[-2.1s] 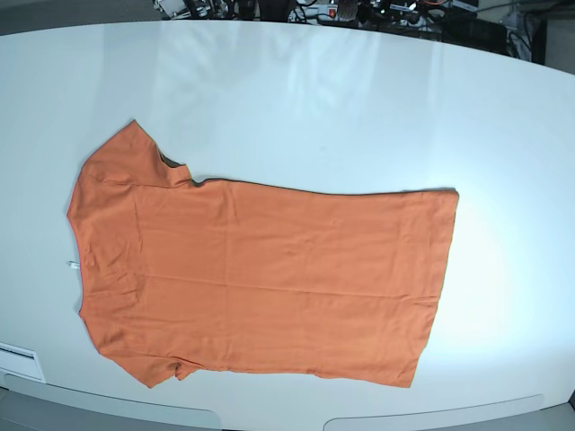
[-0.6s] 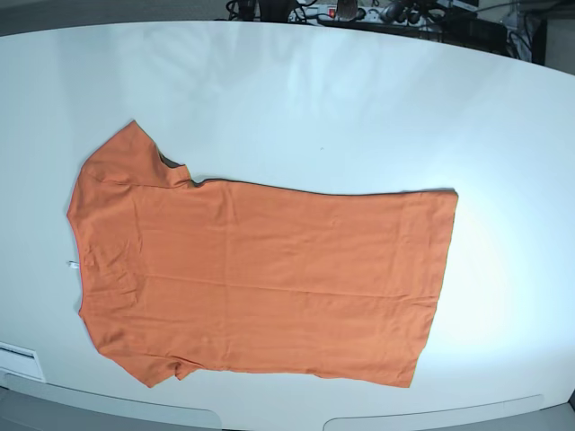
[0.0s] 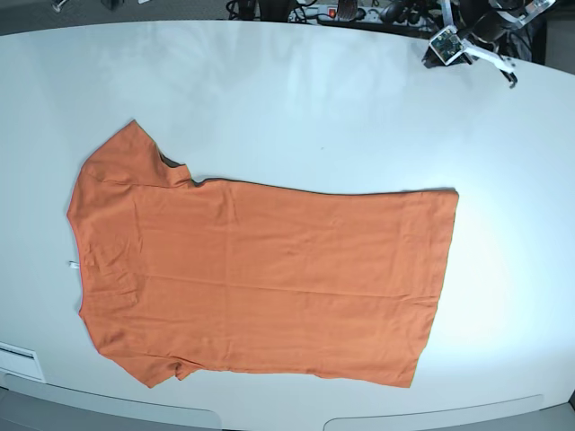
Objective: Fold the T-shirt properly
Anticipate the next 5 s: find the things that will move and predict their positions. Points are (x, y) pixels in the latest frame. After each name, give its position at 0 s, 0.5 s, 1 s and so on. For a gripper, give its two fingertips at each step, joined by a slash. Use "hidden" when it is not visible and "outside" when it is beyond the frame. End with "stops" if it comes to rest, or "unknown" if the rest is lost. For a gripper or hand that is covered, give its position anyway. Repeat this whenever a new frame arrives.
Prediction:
orange T-shirt: (251, 272) (251, 272) (251, 272) (251, 272) (251, 272) (249, 263) (244, 240) (247, 200) (244, 197) (243, 200) (244, 214)
robot's left gripper: (430, 70)/(430, 69) (466, 134)/(457, 110) (453, 188)/(449, 158) (424, 213)/(425, 184) (417, 194)/(418, 191) (417, 194)/(417, 191) (421, 169)/(422, 166) (429, 103)/(430, 100) (431, 103)/(432, 101) (439, 167)/(439, 164) (426, 175)/(426, 172)
robot's right gripper: (115, 9)/(114, 10) (158, 92)/(157, 93) (167, 87)/(165, 88) (167, 89)/(166, 90) (163, 107)/(143, 121) (150, 136)/(140, 143) (99, 130)/(97, 131) (96, 69)/(94, 71) (101, 44)/(99, 46) (86, 122)/(84, 123) (93, 154)/(91, 156)

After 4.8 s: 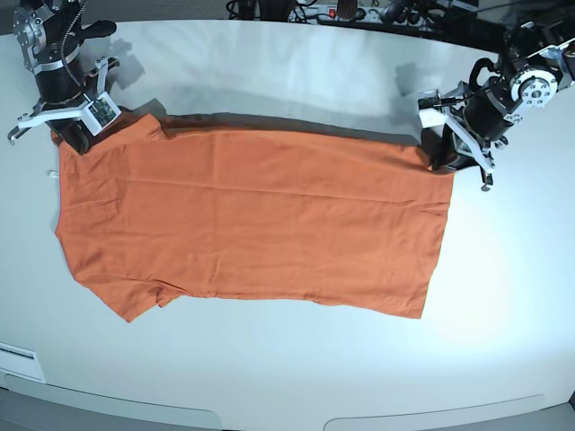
orange T-shirt: (243, 213) (244, 215) (244, 217) (243, 218) (243, 222) (243, 224) (243, 224) (244, 221) (243, 199) (237, 171) (230, 143)
robot's left gripper: (430, 173)/(430, 170) (419, 177)/(418, 174) (419, 201)/(418, 199) (409, 216)/(408, 213) (420, 230)/(419, 227) (424, 254)/(414, 239) (426, 246)/(426, 245) (386, 213)/(386, 212) (384, 149)/(384, 149) (380, 105)/(380, 104) (391, 108)/(390, 108)
robot's right gripper: (88, 150)/(85, 151) (101, 162)/(99, 163) (100, 183)/(98, 185) (94, 181)/(92, 183) (98, 190)/(96, 191) (105, 187)/(81, 201) (91, 191)/(90, 191) (97, 156)/(95, 157) (93, 126)/(92, 127) (90, 77)/(88, 78) (77, 60)/(75, 61)

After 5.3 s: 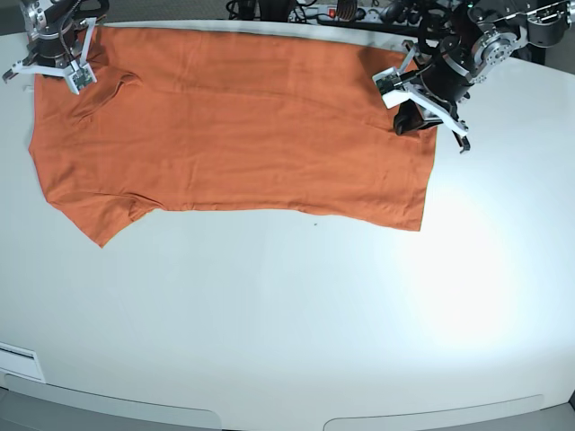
orange T-shirt: (226, 126) (226, 126) (226, 126) (226, 126) (226, 126) (226, 126) (226, 126) (226, 126) (226, 126) (230, 130) (237, 154)
robot's left gripper: (396, 141)/(396, 140) (468, 252)/(468, 251) (488, 244)/(464, 245) (446, 234)/(425, 231) (409, 222)/(391, 217) (406, 220)/(405, 220) (406, 220)/(405, 219) (406, 220)/(405, 219) (406, 220)/(405, 220) (405, 221)/(403, 220) (417, 267)/(416, 267)
robot's right gripper: (61, 77)/(60, 78) (51, 102)/(50, 103) (51, 103)/(50, 104) (51, 121)/(49, 122) (51, 125)/(50, 126) (69, 185)/(65, 186) (79, 253)/(64, 255) (97, 246)/(86, 243) (112, 238)/(109, 238) (113, 250)/(112, 249) (94, 288)/(92, 289)

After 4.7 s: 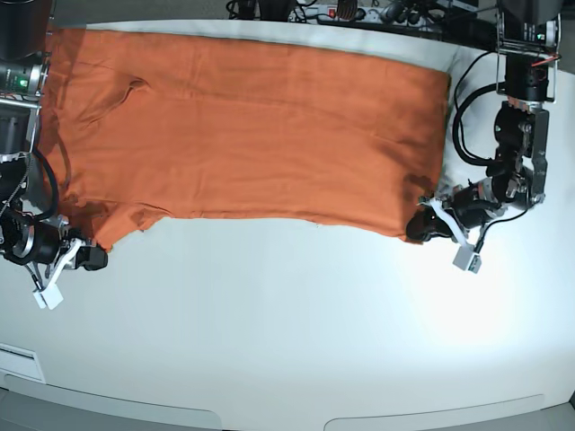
orange T-shirt: (234, 134) (239, 168) (237, 163) (234, 155) (230, 145) (231, 143) (231, 140) (231, 139) (231, 139) (231, 139) (209, 145)
robot's left gripper: (414, 237)/(413, 237) (416, 280)/(414, 279) (400, 258)/(399, 257) (413, 241)/(412, 240) (414, 200)/(413, 199) (428, 201)/(427, 200) (425, 171)/(424, 169) (426, 159)/(415, 134) (449, 194)/(436, 170) (498, 209)/(479, 193) (485, 183)/(463, 172)
robot's right gripper: (106, 268)/(105, 268) (90, 294)/(89, 295) (103, 244)/(101, 245) (70, 215)/(68, 216) (75, 189)/(73, 190) (78, 189)/(76, 191) (77, 167)/(75, 169) (87, 165)/(67, 181) (104, 170)/(103, 170) (103, 144)/(102, 145) (74, 148)/(73, 148)

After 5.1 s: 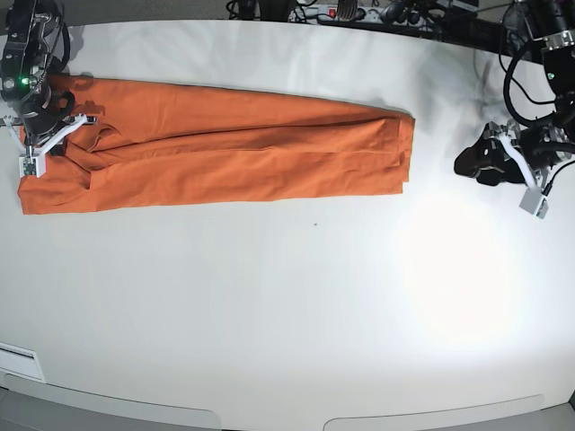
orange T-shirt: (203, 146) (203, 147) (203, 147) (198, 150) (193, 153) (177, 152) (158, 151) (147, 150) (147, 150) (150, 153) (157, 152)
robot's left gripper: (480, 182)/(459, 173) (451, 170)/(429, 163) (412, 159)/(391, 154) (363, 156)/(350, 152) (358, 174)/(355, 173) (314, 186)/(312, 184) (228, 180)/(226, 178) (202, 192)/(179, 163) (216, 165)/(216, 165) (229, 167)/(228, 167) (253, 171)/(252, 170)
robot's right gripper: (69, 145)/(68, 145) (78, 147)/(60, 147) (78, 147)/(60, 147) (80, 147)/(62, 147) (79, 151)/(78, 151) (81, 150)/(80, 150) (84, 147)/(82, 147) (86, 147)/(84, 147) (86, 147)/(84, 147) (82, 184)/(62, 188) (35, 162)/(14, 159)

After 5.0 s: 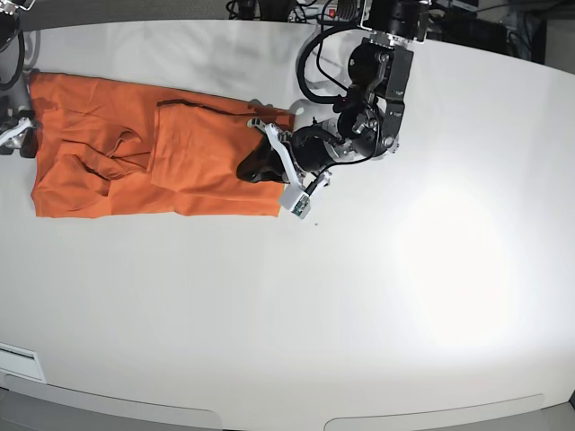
orange T-shirt: (157, 152) (172, 150) (174, 150) (175, 151) (156, 147) (150, 149) (174, 154) (210, 150) (242, 142) (252, 143) (277, 142)
robot's left gripper: (253, 171)/(252, 170) (271, 172)/(271, 172) (270, 171)/(270, 171) (270, 170)/(269, 170) (254, 166)/(254, 165) (250, 173)/(249, 172) (254, 171)/(253, 171) (254, 171)/(254, 170) (275, 188)/(275, 187) (358, 227)/(358, 227) (357, 217)/(357, 217)
robot's right gripper: (35, 162)/(14, 159) (53, 146)/(37, 144) (67, 152)/(55, 148) (106, 145)/(96, 143) (82, 149)/(80, 149) (56, 181)/(53, 181) (122, 192)/(119, 194) (234, 148)/(232, 152) (278, 147)/(275, 150) (313, 118)/(293, 145) (356, 107)/(342, 143)

